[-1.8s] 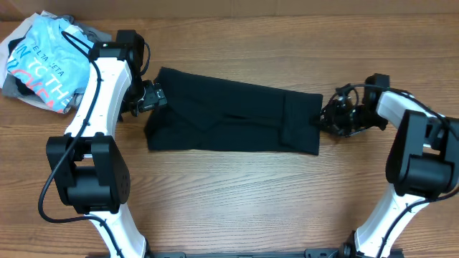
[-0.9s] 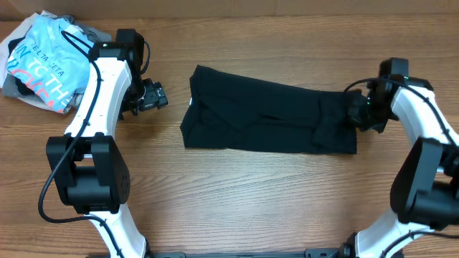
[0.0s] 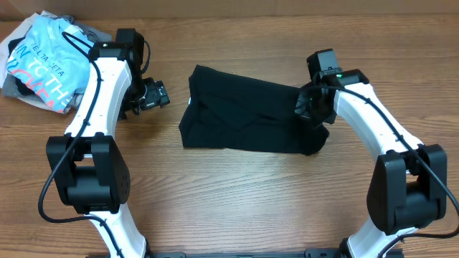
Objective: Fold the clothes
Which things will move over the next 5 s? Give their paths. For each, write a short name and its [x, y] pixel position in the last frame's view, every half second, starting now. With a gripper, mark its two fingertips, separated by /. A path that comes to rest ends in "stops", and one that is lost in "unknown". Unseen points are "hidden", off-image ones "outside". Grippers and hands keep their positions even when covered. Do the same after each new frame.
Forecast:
robot's right gripper: [302, 115]/[306, 116] [263, 106]/[291, 116] [315, 103]/[336, 111] [312, 139]/[317, 140] [276, 129]/[281, 130] [267, 104]/[288, 109] [271, 103]/[294, 106] [270, 104]/[287, 105] [271, 110]/[290, 110] [283, 109]/[283, 109] [279, 85]/[279, 85]

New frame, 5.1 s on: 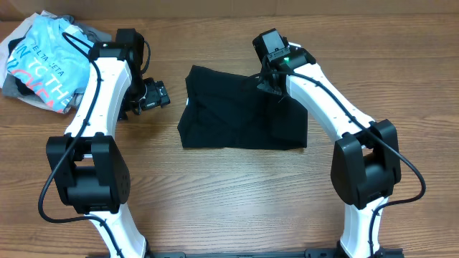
robot's left gripper: [127, 119]/[160, 107] [127, 119]/[160, 107] [127, 119]/[160, 107] [127, 119]/[160, 107] [127, 119]/[160, 107] [127, 119]/[160, 107] [127, 121]/[160, 108] [127, 121]/[160, 108] [148, 114]/[179, 103] [165, 118]/[191, 108] [186, 109]/[209, 101]
robot's right gripper: [279, 86]/[279, 86] [267, 94]/[278, 97] [258, 75]/[281, 80] [273, 82]/[273, 82] [268, 96]/[268, 96] [286, 103]/[287, 103] [268, 132]/[270, 133] [264, 124]/[278, 127] [265, 105]/[299, 114] [276, 105]/[309, 117] [332, 110]/[364, 129]

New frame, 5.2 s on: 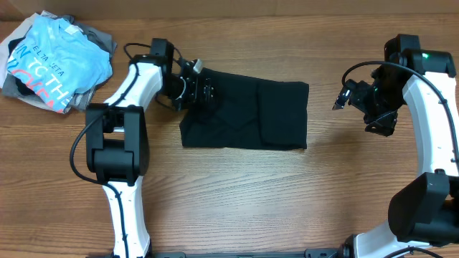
black shirt: [243, 111] [223, 115] [204, 118] [195, 116] [215, 118] [228, 119] [235, 118] [234, 112] [247, 110] stops
robot's left gripper: [201, 107]/[223, 100] [212, 110]/[213, 110] [163, 117]/[163, 117] [165, 100]/[166, 100] [213, 104]/[214, 104] [237, 103]/[238, 103] [219, 103]/[220, 103] [225, 89]/[226, 89] [263, 90]/[267, 90] [259, 106]/[273, 106] [254, 103]/[270, 103]
robot's right gripper: [333, 110]/[365, 129] [333, 109]/[365, 127] [333, 108]/[365, 126] [332, 104]/[363, 122] [312, 115]/[339, 131] [297, 118]/[319, 129] [285, 123]/[288, 125] [268, 133]/[273, 135] [267, 133]/[271, 134] [275, 134]/[279, 136] [299, 98]/[318, 110]

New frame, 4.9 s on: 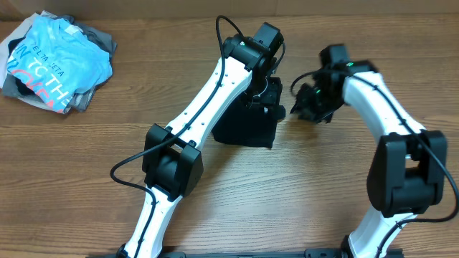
black shirt: [247, 112] [245, 111] [245, 110] [245, 110] [245, 110] [245, 110] [245, 110] [245, 110] [249, 109] [254, 108] [260, 108]
robot's left gripper: [258, 105]/[272, 105] [194, 85]/[230, 83] [195, 106]/[226, 103] [184, 114]/[217, 110] stops
robot's right gripper: [294, 111]/[302, 116] [288, 84]/[308, 94] [248, 84]/[270, 85] [251, 94]/[271, 90] [249, 99]/[271, 93] [245, 93]/[266, 87] [241, 96]/[259, 90] [260, 88]/[260, 88] [291, 85]/[294, 84] [300, 89]/[315, 89] [311, 98]/[340, 103]

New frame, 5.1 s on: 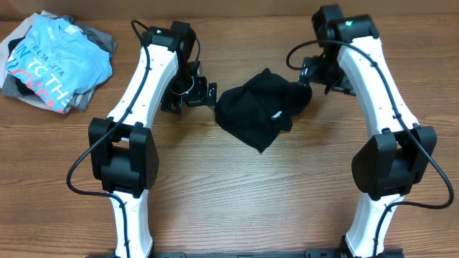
black shirt: [262, 108] [262, 108] [261, 109] [261, 110] [263, 117] [265, 125] [266, 127] [267, 126] [268, 125] [273, 122] [277, 120]
robot's left gripper: [181, 113]/[214, 109] [181, 113]/[214, 109] [153, 115]/[185, 104] [147, 116]/[179, 104] stops
robot's right gripper: [310, 86]/[346, 93] [284, 93]/[317, 98] [240, 116]/[267, 107] [257, 131]/[259, 131] [267, 156]/[267, 156] [279, 162]/[298, 162] [280, 129]/[309, 130] [285, 115]/[307, 119] [292, 111]/[295, 111] [313, 92]/[328, 97] [323, 88]/[358, 99]

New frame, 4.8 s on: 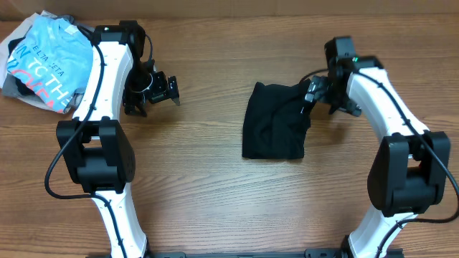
black shirt: [277, 120] [277, 120] [279, 121] [284, 122] [288, 124] stops
robot's right gripper: [316, 99]/[348, 109] [303, 97]/[334, 108] [275, 130]/[297, 132] [300, 141]/[300, 141] [314, 144]/[336, 149] [313, 121]/[349, 130] [285, 121]/[319, 124] [316, 117]/[327, 119] [334, 116]/[334, 116] [327, 101]/[327, 101] [302, 134]/[302, 134]

